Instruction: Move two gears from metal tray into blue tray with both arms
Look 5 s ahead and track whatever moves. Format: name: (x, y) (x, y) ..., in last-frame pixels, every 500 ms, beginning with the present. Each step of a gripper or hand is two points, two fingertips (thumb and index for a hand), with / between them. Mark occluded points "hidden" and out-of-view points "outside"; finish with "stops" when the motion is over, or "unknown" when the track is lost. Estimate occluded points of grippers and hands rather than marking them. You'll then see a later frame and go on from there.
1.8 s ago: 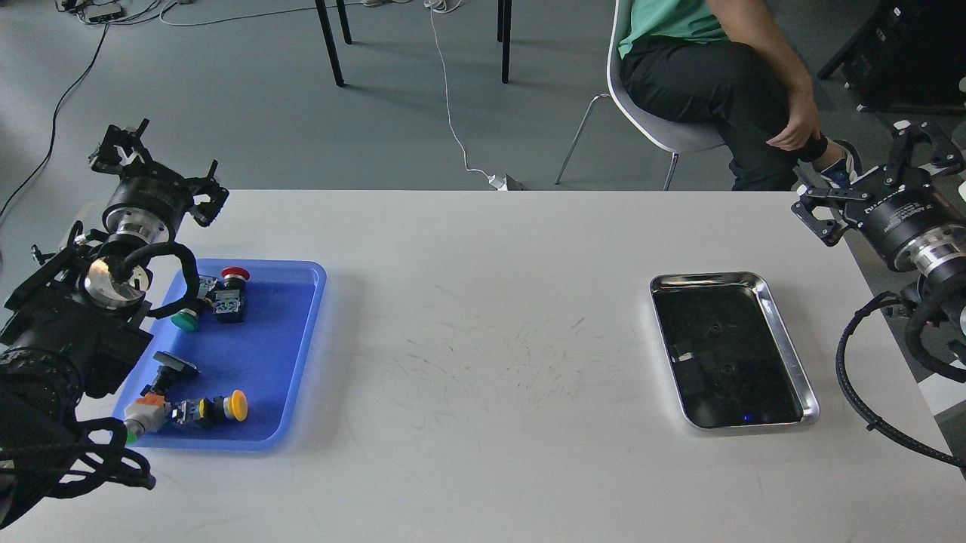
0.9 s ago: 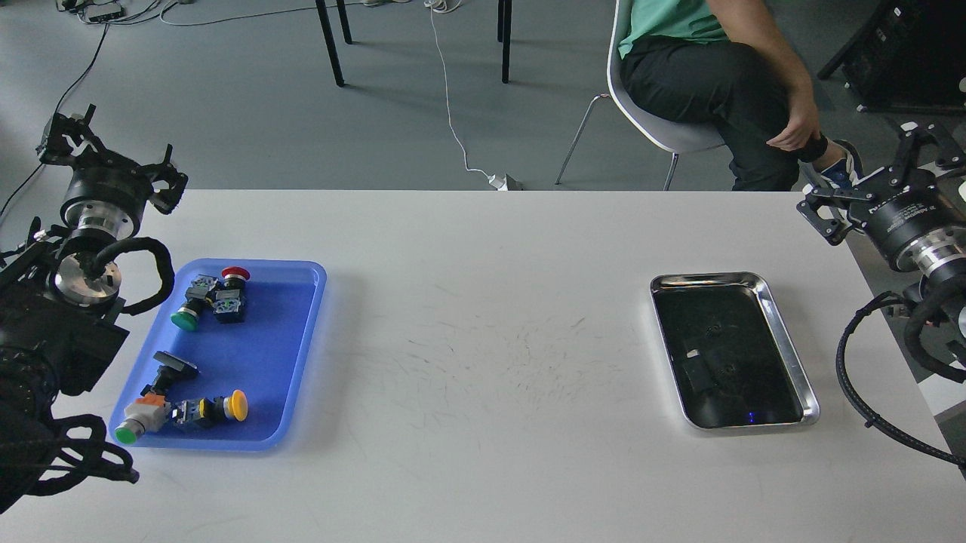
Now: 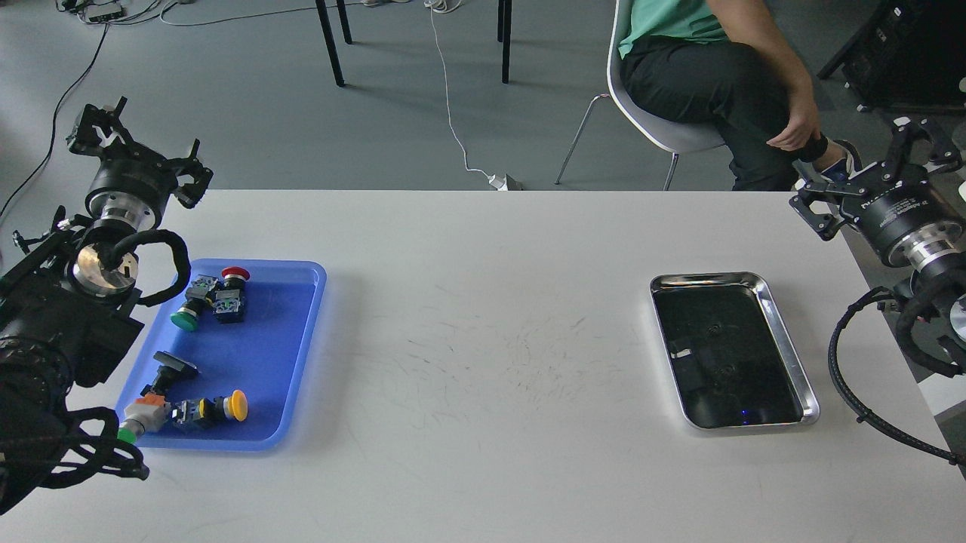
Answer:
human hand: (818, 137)/(785, 149) (818, 137)/(785, 149) (818, 137)/(785, 149) (818, 137)/(785, 149) (818, 137)/(785, 149) (818, 138)/(786, 150) (853, 6)/(856, 20) outside outside outside outside
robot's left gripper: (124, 107)/(192, 143) (114, 91)/(183, 130) (120, 100)/(188, 138) (126, 100)/(193, 137) (117, 95)/(186, 132) (124, 101)/(192, 138) (116, 99)/(185, 136) (137, 97)/(198, 141) (130, 97)/(191, 141) (106, 95)/(170, 139) (90, 92)/(156, 136)
robot's right gripper: (873, 113)/(798, 159) (869, 112)/(795, 159) (856, 119)/(783, 163) (855, 125)/(783, 169) (856, 124)/(784, 169) (855, 124)/(784, 170) (871, 114)/(804, 169) (845, 129)/(838, 197) (751, 267)/(803, 288) (704, 293)/(757, 302) (682, 310)/(731, 313)

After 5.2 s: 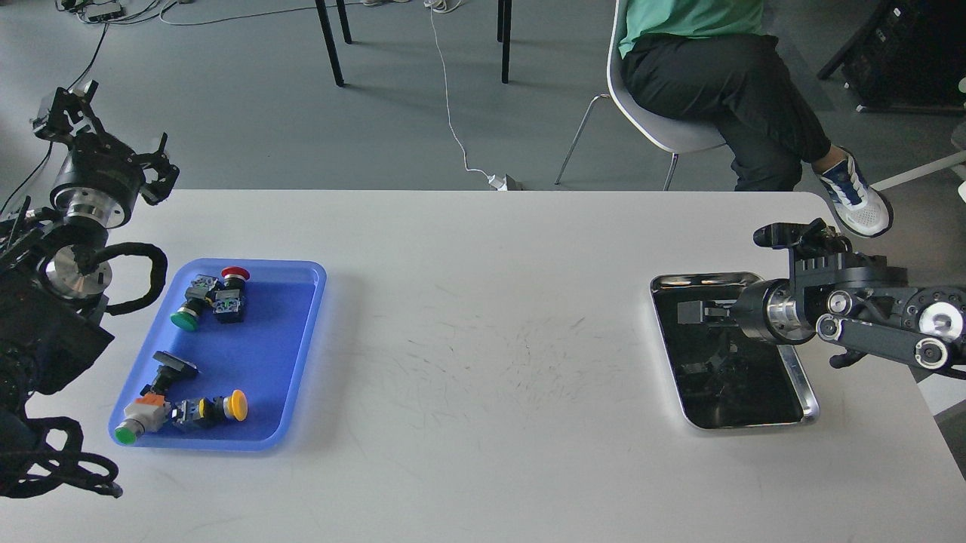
small black gear: (715, 327) (707, 330) (672, 313) (613, 282) (470, 312) (460, 310) (431, 335) (429, 367) (435, 384) stops
robot's right gripper: (684, 317)/(728, 319) (691, 328)/(715, 328) (696, 310)/(697, 310) (599, 284)/(600, 284) (466, 314)/(467, 314) (466, 307)/(467, 307) (421, 335)/(423, 336) (422, 365)/(430, 369) (424, 375)/(444, 385) (412, 342)/(456, 363) (447, 194)/(480, 236)

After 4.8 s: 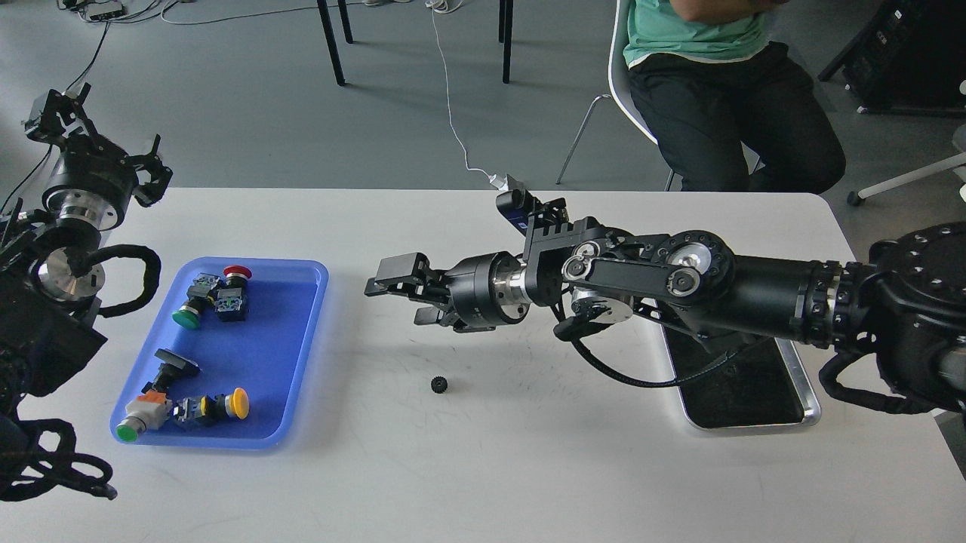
small black gear: (438, 386) (438, 386) (438, 386) (438, 386) (438, 386) (438, 386) (438, 386) (439, 384) (429, 383) (349, 337) (279, 318)
robot's left gripper: (80, 94)/(147, 139) (124, 66)/(179, 120) (365, 29)/(370, 94) (443, 268)/(406, 258) (438, 359)/(406, 315) (455, 387)/(421, 348) (456, 401)/(429, 371) (451, 393)/(437, 379) (435, 386)/(431, 382) (342, 315)/(338, 311) (264, 312)/(259, 308)
robot's right gripper: (377, 276)/(421, 305) (686, 68)/(674, 132) (865, 118)/(810, 178) (863, 128)/(807, 187) (861, 146)/(808, 203) (842, 160)/(793, 216) stops

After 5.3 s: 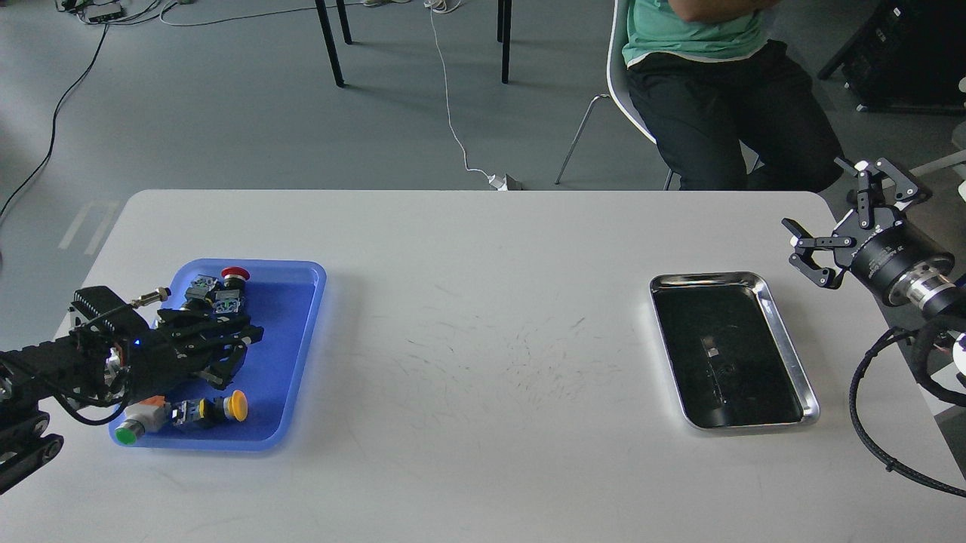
small black gear: (726, 368) (726, 368) (726, 368) (726, 368) (726, 368) (726, 368) (726, 368) (726, 368) (725, 371) (721, 374) (700, 352)
robot's left gripper: (259, 331)/(253, 326) (270, 337)/(237, 315) (260, 226)/(222, 214) (223, 57)/(241, 115) (232, 54)/(263, 115) (231, 58)/(262, 117) (225, 54)/(257, 114) (225, 53)/(257, 113) stops
robot's right gripper: (838, 160)/(789, 216) (839, 159)/(790, 215) (841, 154)/(790, 210) (836, 141)/(784, 200) (815, 161)/(808, 227) (758, 337)/(813, 343) (716, 367)/(767, 367) (701, 372)/(747, 367) (700, 375)/(742, 368) (711, 370)/(720, 368) (708, 347)/(709, 347)

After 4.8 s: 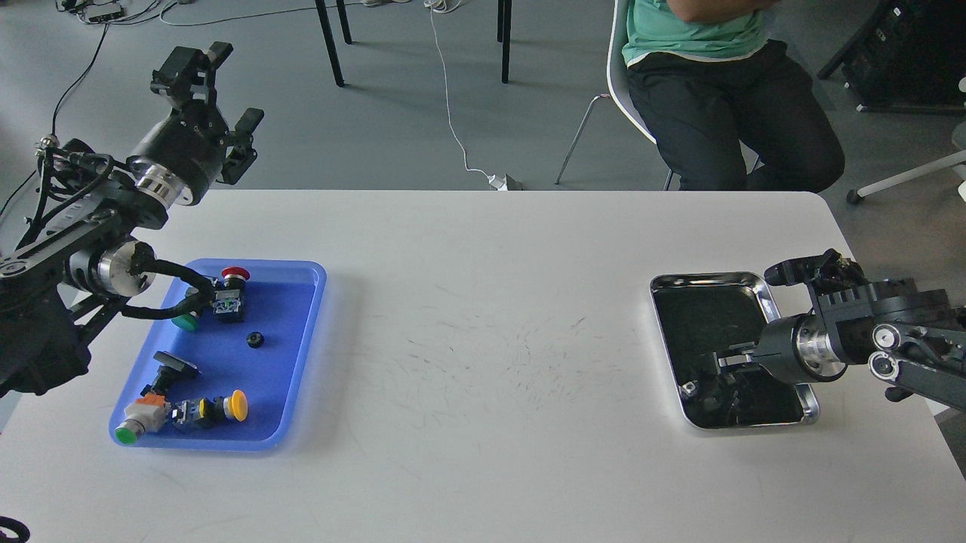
small black gear: (720, 367) (652, 320) (486, 323) (437, 360) (453, 352) stops
robot's left gripper: (220, 49)/(253, 109) (220, 48)/(253, 108) (222, 46)/(256, 106) (218, 41)/(253, 102) (217, 41)/(252, 102) (215, 42)/(250, 103) (231, 40)/(262, 102) (375, 92)/(369, 141) (486, 309)/(450, 273) (496, 360)/(469, 315) (470, 364)/(448, 329)
robot's right gripper: (711, 361)/(712, 361) (651, 315)/(652, 315) (481, 318)/(482, 318) (431, 356)/(438, 356) (440, 343)/(463, 347) (393, 296)/(439, 320) (582, 93)/(589, 155) (915, 104)/(855, 168) (942, 155)/(882, 211) (930, 160)/(873, 216) (928, 162)/(870, 217)

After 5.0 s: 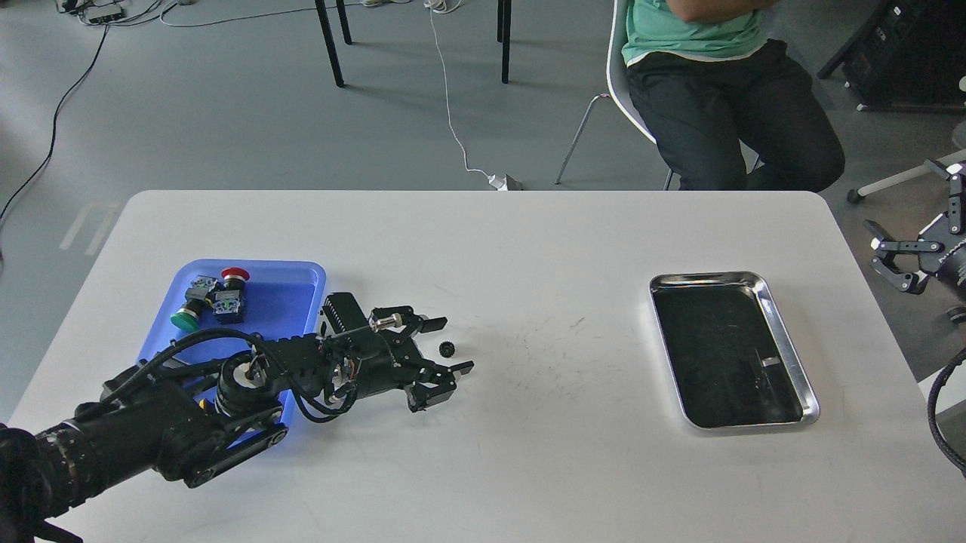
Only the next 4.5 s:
small black gear: (447, 350) (447, 350) (439, 339) (339, 254) (237, 294) (253, 342) (266, 379) stops
robot's left gripper: (469, 364)/(447, 330) (447, 355)/(437, 341) (433, 345)/(431, 342) (335, 258)/(333, 255) (232, 310)/(230, 307) (254, 353)/(237, 339) (250, 288)/(208, 267) (132, 53)/(144, 107) (155, 33)/(210, 90) (170, 73)/(218, 127)
robot's right gripper: (927, 161)/(869, 217) (918, 161)/(861, 216) (915, 161)/(858, 217) (916, 159)/(859, 215) (910, 163)/(854, 219) (909, 163)/(853, 219) (909, 153)/(851, 209) (850, 105)/(786, 160) (825, 96)/(757, 146) (848, 100)/(779, 149)

